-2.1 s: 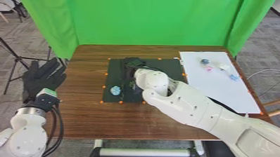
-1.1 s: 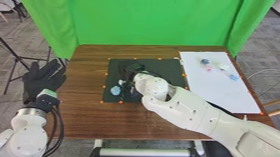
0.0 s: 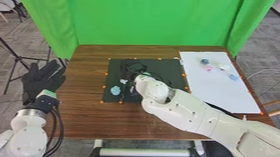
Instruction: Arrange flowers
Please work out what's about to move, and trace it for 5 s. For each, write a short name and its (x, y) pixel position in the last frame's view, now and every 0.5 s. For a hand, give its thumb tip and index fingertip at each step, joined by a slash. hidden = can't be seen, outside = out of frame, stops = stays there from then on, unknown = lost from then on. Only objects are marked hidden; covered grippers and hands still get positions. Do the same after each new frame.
light blue flower: (234, 77) (234, 77) (234, 77) (234, 77) hidden hidden hidden hidden hidden (220, 70) (169, 63)
left hand: (34, 63)/(56, 61) (35, 63)/(57, 61) (35, 63)/(56, 61) (27, 64)/(49, 61) (15, 60)/(40, 55) (11, 64)/(36, 60) (11, 64)/(37, 61) (10, 65)/(35, 61) (6, 66)/(33, 63) (12, 66)/(36, 61) (24, 63)/(47, 60)
right hand: (126, 81)/(123, 77) (127, 80)/(123, 76) (128, 80)/(123, 74) (140, 55)/(141, 48) (199, 57)/(201, 51) (219, 72)/(222, 68) (219, 77)/(222, 72) (227, 78)/(229, 73) (231, 81)/(233, 76) (221, 72)/(220, 68) (169, 62)/(167, 59)

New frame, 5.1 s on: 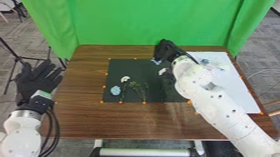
light blue flower: (157, 61) (136, 73) (133, 80) (133, 83) (131, 85) (129, 88) (129, 89) (129, 90) (129, 90) hidden (128, 89)
left hand: (26, 63)/(49, 60) (34, 62)/(56, 59) (35, 62)/(57, 60) (33, 63)/(54, 60) (31, 65)/(53, 61) (30, 66)/(52, 62) (30, 66)/(52, 62) (31, 66)/(54, 63) (32, 66)/(53, 63) (32, 65)/(54, 63) (34, 65)/(56, 62)
right hand: (157, 61)/(154, 57) (136, 72)/(133, 69) (134, 79)/(130, 75) (134, 81)/(131, 78) (136, 78)/(133, 74) (138, 77)/(137, 71) (137, 85)/(134, 80) (132, 89)/(128, 86) (131, 90)/(127, 87) (128, 94)/(124, 89) (130, 91)/(126, 85)

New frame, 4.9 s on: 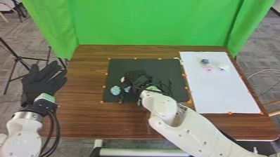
light blue flower: (128, 89) (126, 88) (128, 82) (134, 80) (133, 83) (133, 85) stops
left hand: (35, 65)/(56, 61) (33, 66)/(55, 63) (31, 67)/(53, 63) (29, 66)/(52, 63) (30, 67)/(52, 63) (32, 65)/(54, 62) (34, 64)/(56, 61) (42, 57)/(63, 55) (37, 61)/(59, 58) (38, 63)/(60, 60) (39, 61)/(60, 57)
right hand: (131, 91)/(126, 85) (129, 90)/(125, 84) (131, 84)/(129, 78) (137, 82)/(134, 76) (136, 84)/(133, 79) (136, 84)/(133, 78) (136, 83)/(134, 77) (163, 61)/(166, 49) (209, 73)/(209, 65) (215, 71)/(216, 61) (210, 72)/(211, 61)

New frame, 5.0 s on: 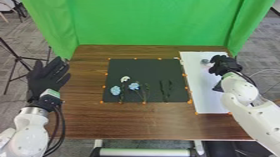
pink flower: (209, 69) (209, 69) (209, 69) (205, 70) (177, 71) (151, 80) (146, 82) (147, 82) stops
left hand: (39, 61)/(60, 57) (39, 60)/(60, 56) (38, 61)/(60, 57) (38, 61)/(60, 58) (38, 61)/(59, 58) (40, 61)/(61, 58) (36, 61)/(57, 58) (29, 62)/(51, 59) (26, 62)/(49, 60) (27, 62)/(49, 59) (30, 62)/(52, 60)
right hand: (210, 72)/(211, 61) (211, 68)/(212, 61) (209, 74)/(209, 67) (203, 74)/(205, 68) (176, 74)/(177, 68) (150, 82)/(149, 76) (146, 84)/(145, 77) (148, 84)/(146, 77) (153, 80)/(151, 73) (163, 71)/(162, 64) (198, 70)/(196, 60)

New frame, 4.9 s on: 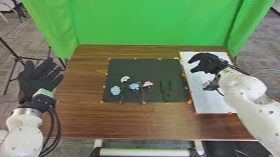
large white flower: hidden (224, 68) (224, 68) (206, 65) (188, 62) (167, 63) (167, 70) (168, 75) (168, 77) (169, 80) (169, 81)
left hand: (29, 61)/(51, 58) (32, 67)/(54, 64) (39, 62)/(61, 61) (40, 59)/(60, 57) (40, 55)/(59, 53) (42, 54)/(58, 52) (42, 54)/(57, 52) (41, 54)/(56, 52) (39, 55)/(54, 53) (36, 56)/(52, 54) (37, 56)/(55, 54)
right hand: (192, 71)/(189, 62) (221, 64)/(224, 51) (222, 68)/(225, 61) (205, 66)/(207, 59) (188, 64)/(189, 58) (168, 65)/(168, 59) (168, 72)/(168, 66) (170, 73)/(169, 65) (174, 65)/(174, 56) (178, 57)/(179, 46) (192, 59)/(194, 48)

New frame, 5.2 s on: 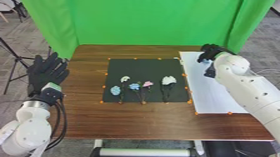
dark blue flower: (205, 62) (205, 64) (205, 67) (204, 70) (196, 73) (188, 76) (180, 82) (177, 88) (177, 88) (176, 89) (176, 90)
left hand: (38, 55)/(56, 53) (37, 57)/(56, 55) (36, 59)/(55, 56) (34, 61)/(55, 58) (33, 61)/(54, 58) (31, 62)/(53, 59) (37, 63)/(55, 61) (35, 61)/(53, 58) (33, 61)/(47, 56) (31, 61)/(47, 55) (29, 60)/(47, 55)
right hand: (199, 61)/(202, 51) (201, 65)/(204, 56) (204, 69)/(205, 61) (205, 73)/(205, 67) (197, 76)/(198, 70) (190, 80)/(190, 73) (182, 86)/(182, 79) (180, 92)/(180, 85) (183, 89)/(183, 81) (191, 71)/(189, 61) (197, 57)/(195, 45)

